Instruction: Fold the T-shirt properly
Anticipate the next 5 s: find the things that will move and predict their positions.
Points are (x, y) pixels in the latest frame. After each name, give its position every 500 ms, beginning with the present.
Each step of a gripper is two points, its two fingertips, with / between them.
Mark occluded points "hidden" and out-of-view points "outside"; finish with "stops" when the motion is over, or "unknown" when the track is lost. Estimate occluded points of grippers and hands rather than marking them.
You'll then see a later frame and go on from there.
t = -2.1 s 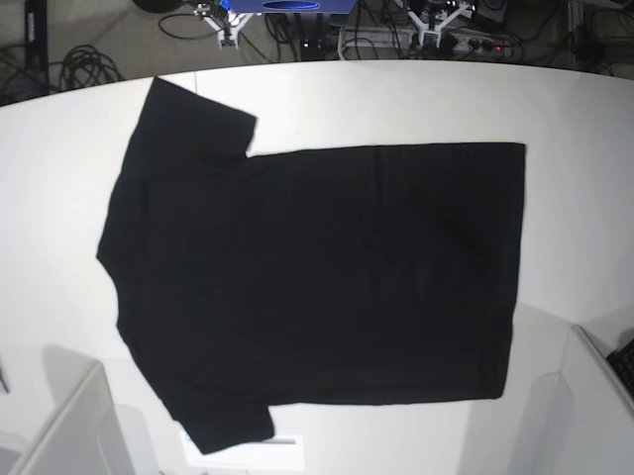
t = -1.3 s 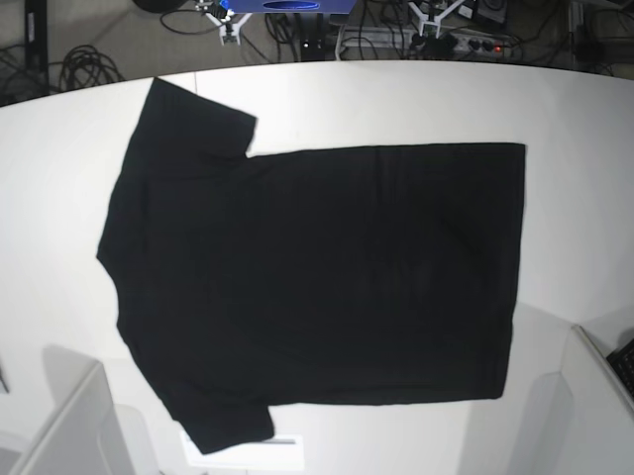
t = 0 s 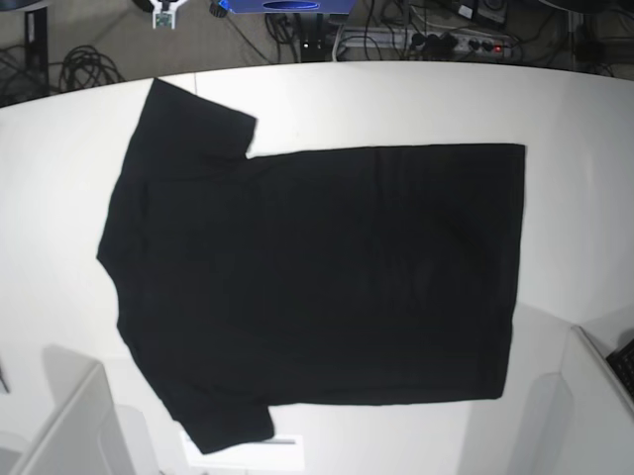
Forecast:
black T-shirt: (305, 271) (305, 271) (305, 271) (305, 271) (305, 271) (305, 271) (305, 271) (305, 271) (307, 267) (310, 259) (315, 245)
robot's left gripper: outside (479, 35)/(479, 35) (484, 76)/(472, 72) (536, 108)/(506, 107) (556, 101)/(530, 109) (566, 131)/(540, 142) (545, 146)/(523, 159) (514, 169)/(493, 180) (493, 176)/(493, 176) (492, 154)/(491, 154) (491, 137)/(490, 137)
robot's right gripper: (180, 5)/(179, 5) (145, 54)/(144, 54) (162, 118)/(135, 110) (133, 146)/(119, 128) (162, 137)/(148, 123) (159, 123)/(159, 122) (159, 123)/(159, 122) (160, 123)/(159, 123) (160, 123)/(159, 122) (160, 115)/(159, 114) (159, 95)/(159, 94)

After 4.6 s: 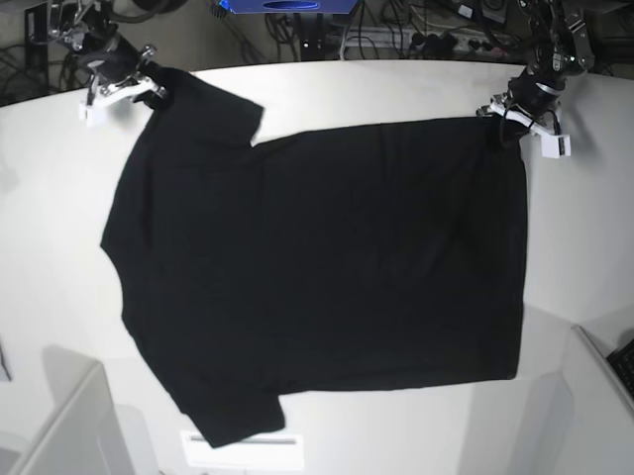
black T-shirt: (310, 257) (316, 242) (322, 227) (325, 229) (327, 236) (329, 243) (330, 255) (331, 263) (331, 269) stops
robot's left gripper: (491, 150)/(491, 150) (497, 131)/(496, 131) (512, 118)/(512, 118) (510, 118)/(509, 118) (522, 147)/(522, 147) (528, 161)/(527, 161) (533, 178)/(533, 179) (536, 194)/(536, 194) (520, 207)/(520, 207) (520, 221)/(520, 221) (524, 221)/(524, 221)
robot's right gripper: (160, 110)/(159, 110) (159, 93)/(159, 93) (161, 80)/(160, 79) (168, 114)/(168, 114) (174, 160)/(173, 160) (170, 204)/(170, 204) (173, 232)/(173, 231) (174, 254)/(174, 254) (170, 265)/(170, 265) (189, 286)/(189, 285) (184, 299)/(184, 298)

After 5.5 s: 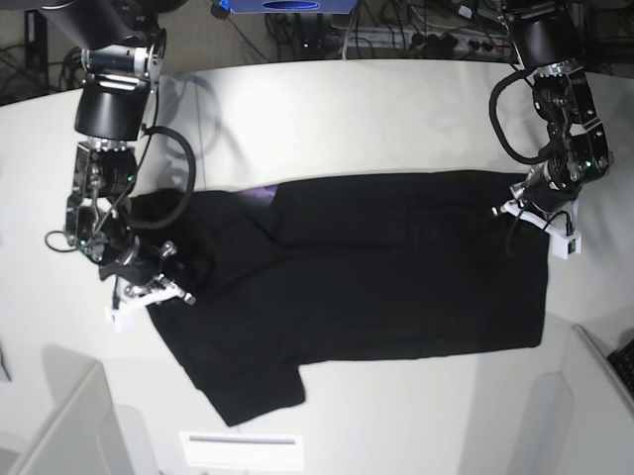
robot's left gripper: (508, 231)/(508, 231) (525, 232)/(504, 239) (583, 190)/(551, 204) (585, 158)/(553, 171) (584, 159)/(553, 171) (568, 167)/(555, 169) (562, 149)/(562, 150) (578, 159)/(548, 180) (561, 194)/(538, 215) (548, 203)/(524, 224) (548, 204)/(524, 225)
robot's right gripper: (186, 306)/(185, 306) (188, 310)/(168, 294) (133, 256)/(127, 249) (146, 206)/(146, 202) (131, 215)/(131, 211) (130, 196)/(125, 191) (153, 198)/(135, 184) (156, 201)/(131, 182) (132, 194)/(115, 169) (127, 219)/(117, 190) (138, 228)/(129, 205)

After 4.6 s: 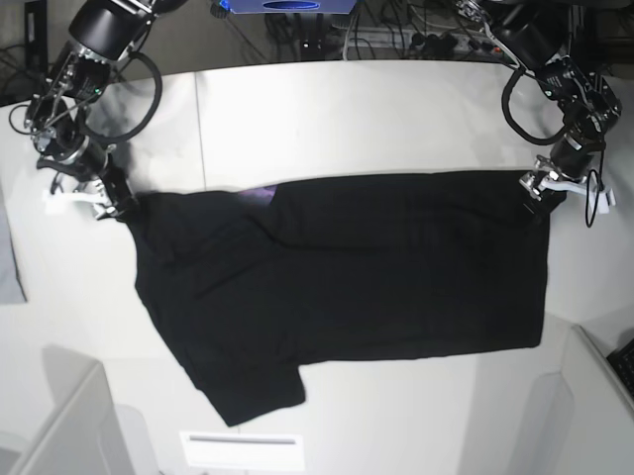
black T-shirt: (334, 275) (334, 275) (332, 274) (329, 250) (327, 226) (324, 202) (323, 185) stops
robot's left gripper: (548, 204)/(524, 225) (547, 204)/(525, 225) (520, 209)/(519, 210) (527, 181)/(525, 181) (530, 152)/(528, 152) (531, 131)/(529, 131) (531, 118)/(529, 118) (539, 116)/(527, 117) (602, 107)/(569, 116) (605, 152)/(584, 154) (587, 169)/(587, 169)
robot's right gripper: (127, 221)/(117, 192) (137, 227)/(129, 205) (128, 213)/(127, 211) (127, 189)/(126, 187) (120, 155)/(119, 154) (108, 122)/(107, 121) (110, 107)/(109, 106) (114, 107)/(112, 104) (97, 100)/(85, 78) (112, 173)/(92, 158) (143, 279)/(123, 264)

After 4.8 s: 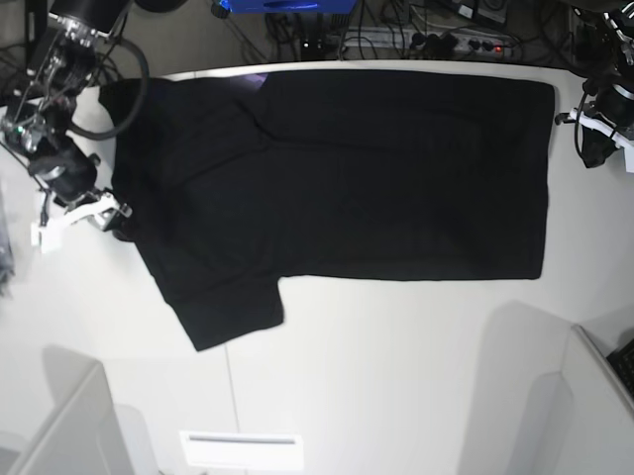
robot's left gripper: (586, 167)/(586, 167) (589, 168)/(589, 168) (590, 168)/(589, 168) (591, 176)/(591, 176) (618, 217)/(584, 228) (565, 277)/(531, 288) (547, 281)/(510, 289) (526, 282)/(516, 284) (520, 283)/(518, 283) (526, 274)/(524, 274) (526, 253)/(524, 253)
robot's right gripper: (129, 247)/(109, 233) (158, 312)/(137, 296) (171, 319)/(141, 308) (188, 316)/(165, 310) (178, 309)/(178, 309) (179, 309)/(178, 309) (179, 309)/(178, 309) (178, 310)/(178, 310) (172, 327)/(171, 326) (170, 314)/(169, 314) (175, 297)/(174, 297)

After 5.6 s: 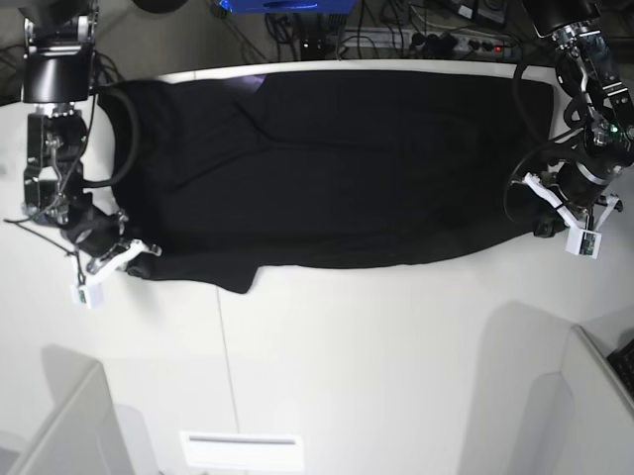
black T-shirt: (322, 169) (319, 156) (317, 149) (318, 144) (319, 140) (323, 133) (327, 128) (329, 128) (331, 138) (333, 155) (335, 165)
robot's left gripper: (534, 234)/(532, 234) (522, 205)/(521, 205) (522, 196)/(521, 195) (535, 185)/(534, 184) (536, 173)/(534, 172) (554, 157)/(552, 156) (552, 140)/(550, 139) (563, 142)/(541, 133) (540, 136)/(540, 136) (527, 129)/(526, 129) (535, 174)/(535, 173)
robot's right gripper: (144, 280)/(144, 280) (125, 262)/(125, 262) (118, 243)/(117, 243) (131, 226)/(130, 226) (116, 208)/(115, 208) (119, 183)/(119, 183) (132, 153)/(131, 153) (135, 150)/(123, 145) (141, 156)/(140, 155) (163, 154)/(162, 153) (163, 211)/(163, 211)

